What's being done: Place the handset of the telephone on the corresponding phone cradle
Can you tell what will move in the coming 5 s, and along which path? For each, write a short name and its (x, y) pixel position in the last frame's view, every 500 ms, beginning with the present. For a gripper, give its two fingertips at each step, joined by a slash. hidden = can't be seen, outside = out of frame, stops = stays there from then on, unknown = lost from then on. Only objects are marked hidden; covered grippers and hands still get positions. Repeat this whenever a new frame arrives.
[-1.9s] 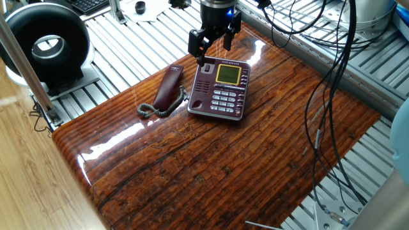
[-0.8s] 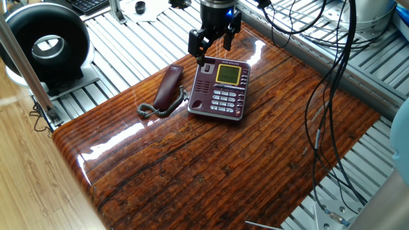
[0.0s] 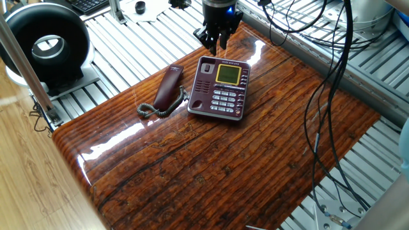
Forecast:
gripper: (217, 52)/(218, 51) (217, 48)/(217, 47) (211, 52)/(211, 51) (205, 59)/(205, 58) (199, 63)/(200, 62) (194, 64)/(195, 63) (191, 63)/(192, 62) (190, 61)/(190, 61) (200, 59)/(201, 59) (207, 66)/(208, 65) (204, 62)/(204, 62)

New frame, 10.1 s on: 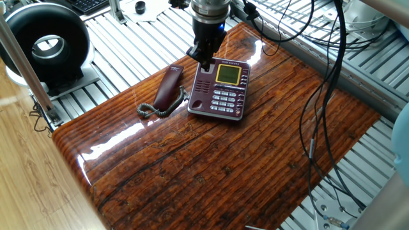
gripper: (204, 68)/(204, 68) (208, 68)/(208, 68) (210, 68)/(210, 68) (202, 68)/(212, 62) (196, 71)/(207, 64) (179, 67)/(189, 59) (165, 67)/(169, 58) (157, 66)/(155, 57) (156, 71)/(149, 60) (160, 66)/(151, 59) (161, 70)/(147, 62)

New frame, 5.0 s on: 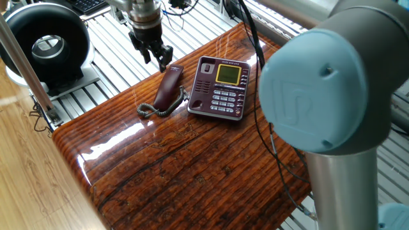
gripper: (162, 70)/(148, 62) (163, 76)/(153, 70) (165, 80)/(149, 72) (163, 84)/(144, 76) (172, 83)/(156, 79) (179, 79)/(162, 75) (181, 73)/(160, 69) (181, 75)/(157, 70) (181, 79)/(163, 75) (179, 82)/(161, 79) (178, 83)/(164, 81)

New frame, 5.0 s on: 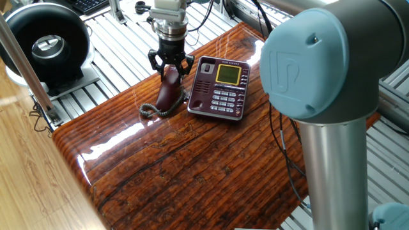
maroon telephone handset: (169, 88) (168, 81) (171, 76) (181, 70) (193, 68) (198, 68) (197, 70) (197, 71) (200, 70) (202, 72) (202, 75)
gripper: (178, 83)/(164, 81) (171, 80)/(170, 80) (176, 71)/(174, 70) (189, 63)/(185, 63) (200, 61)/(196, 61) (205, 63)/(201, 63) (204, 64)/(201, 64) (204, 65)/(202, 65) (207, 62)/(207, 62) (209, 62)/(209, 62) (209, 68)/(208, 68)

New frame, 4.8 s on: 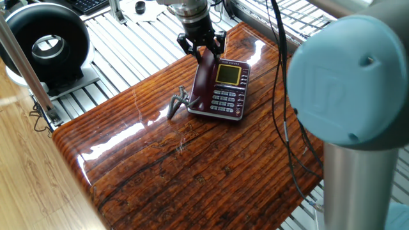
maroon telephone handset: (203, 73) (202, 78) (201, 80) (200, 81) (201, 84) (202, 86) stops
gripper: (209, 64)/(209, 64) (209, 70)/(209, 70) (206, 71)/(206, 71) (204, 71)/(203, 71) (204, 74)/(204, 74) (206, 77)/(206, 77) stops

